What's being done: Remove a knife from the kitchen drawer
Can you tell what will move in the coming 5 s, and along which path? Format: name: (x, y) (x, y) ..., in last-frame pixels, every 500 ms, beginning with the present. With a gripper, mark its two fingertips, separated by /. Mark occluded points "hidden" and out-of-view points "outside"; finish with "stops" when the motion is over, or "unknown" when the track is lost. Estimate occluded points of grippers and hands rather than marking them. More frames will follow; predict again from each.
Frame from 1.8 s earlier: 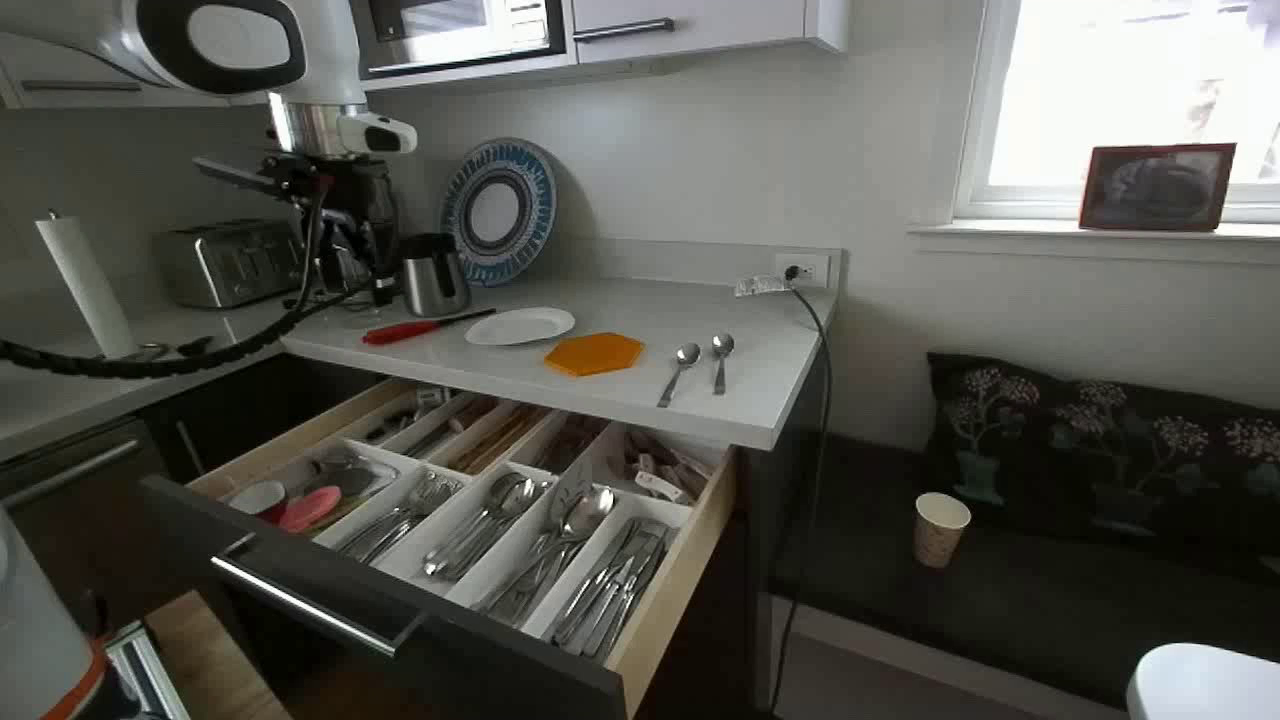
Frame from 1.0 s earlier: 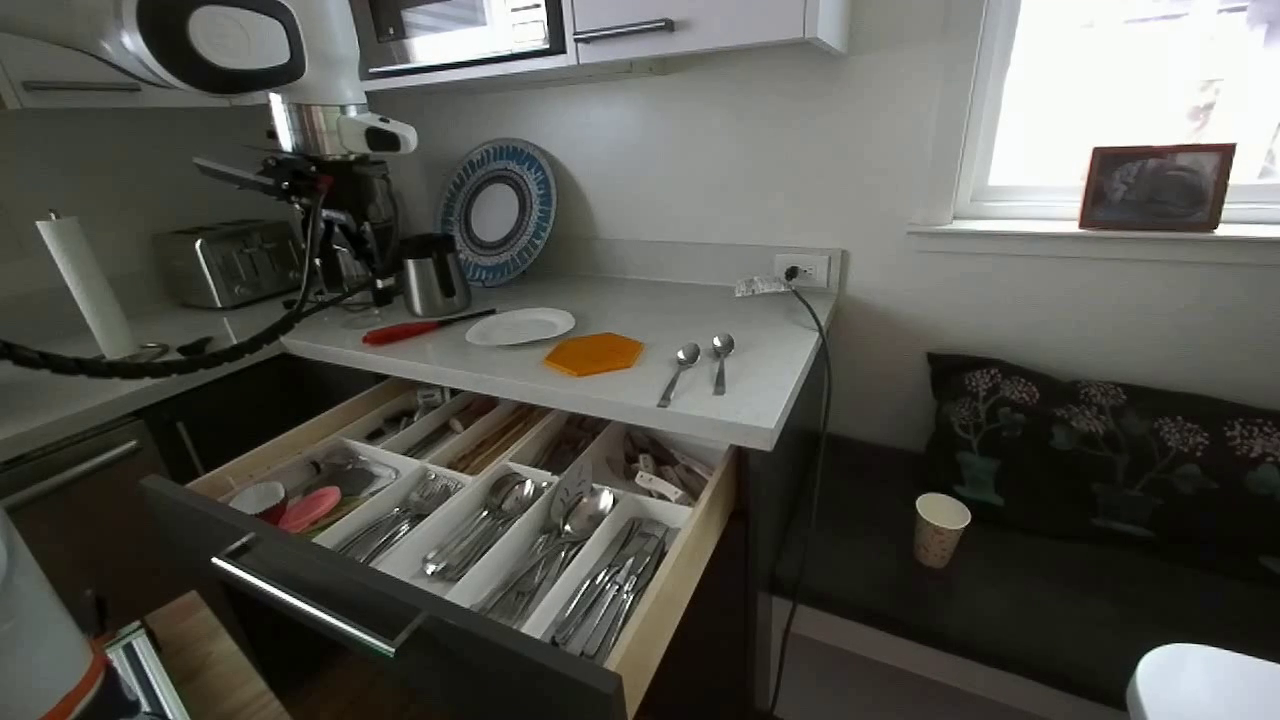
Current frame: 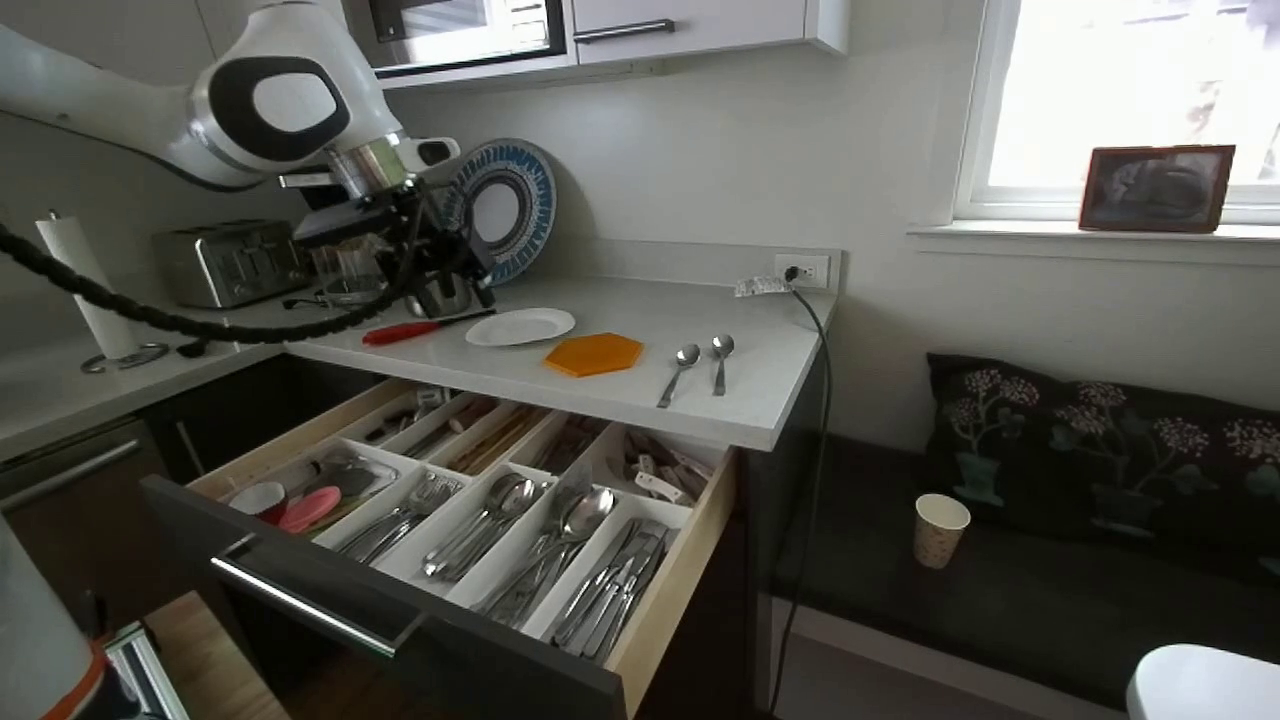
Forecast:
gripper: (487, 303)/(436, 313) (572, 354)/(518, 384) (577, 359)/(524, 389) (591, 384)/(536, 420) (632, 411)/(586, 455) (636, 428)/(591, 471) (631, 433)/(589, 476) (652, 453)/(626, 480) (674, 463)/(654, 486) (677, 475)/(659, 495) (679, 485)/(668, 498)

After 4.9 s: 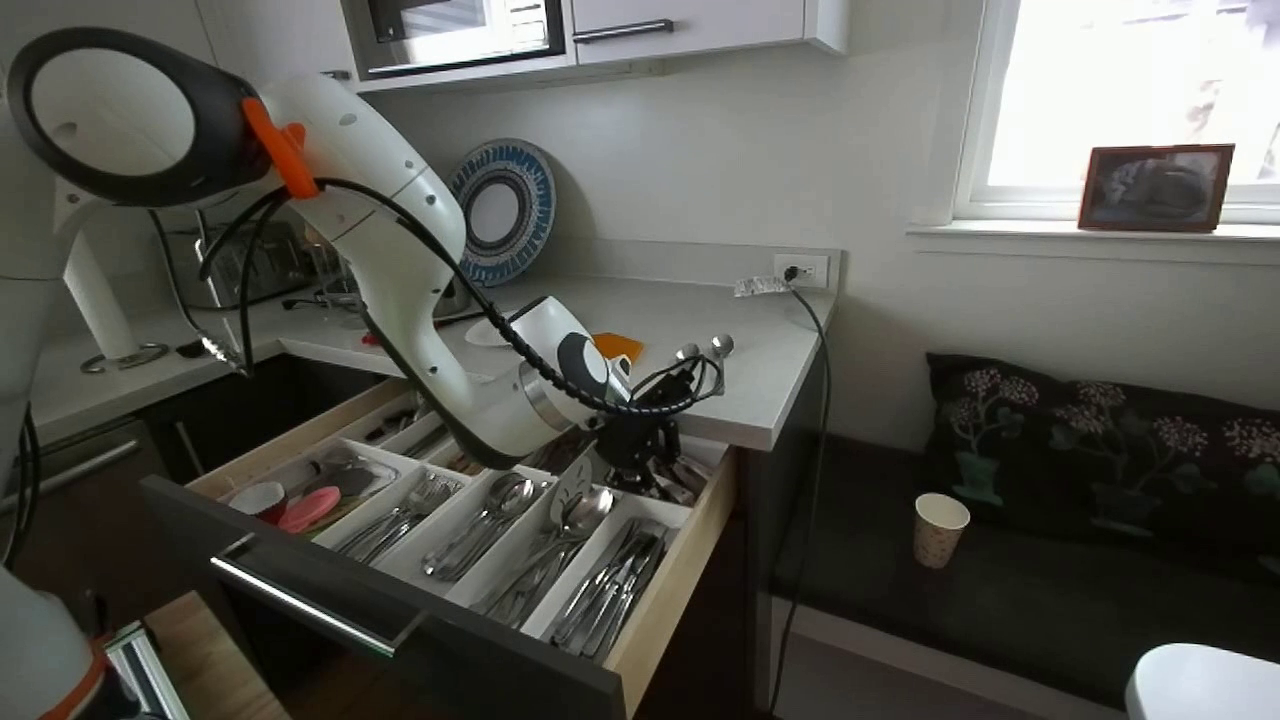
white-handled knife: (662, 484) (661, 485) (657, 486) (651, 484) (638, 483) (616, 467) (608, 402) (629, 353) (664, 328) (676, 331) (701, 350)
gripper: (679, 483)/(668, 496) (678, 491)/(669, 501) (675, 488)/(665, 498) (668, 488)/(657, 497) (654, 496)/(642, 506) (628, 486)/(616, 496) (609, 420)/(594, 428) (648, 348)/(632, 353) (682, 341)/(668, 345) (688, 341)/(674, 345) (709, 364)/(696, 368)

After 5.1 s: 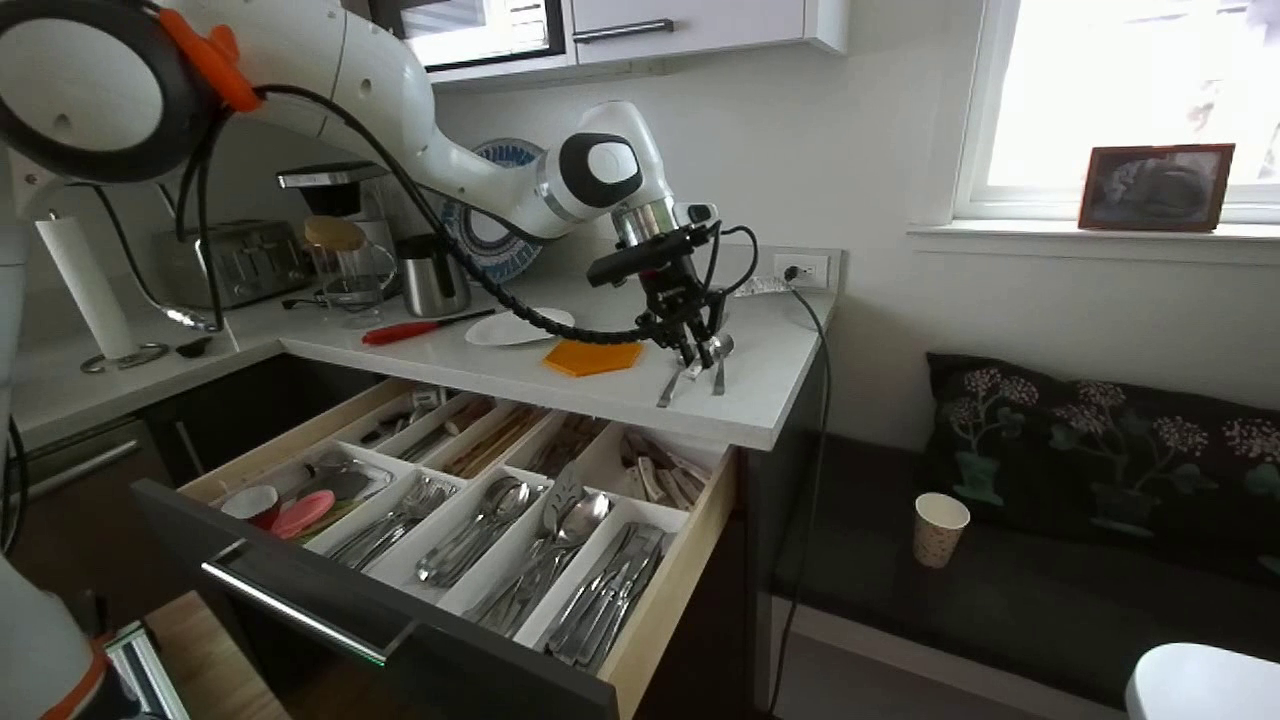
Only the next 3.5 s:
white-handled knife: (704, 352) (731, 367) (744, 380) (751, 384) stops
gripper: (711, 366)/(698, 370) (734, 384)/(721, 387) (749, 398)/(736, 400) (755, 397)/(742, 400) (764, 384)/(737, 390) (769, 329)/(713, 343) (755, 316)/(696, 327) (691, 353)/(633, 352)

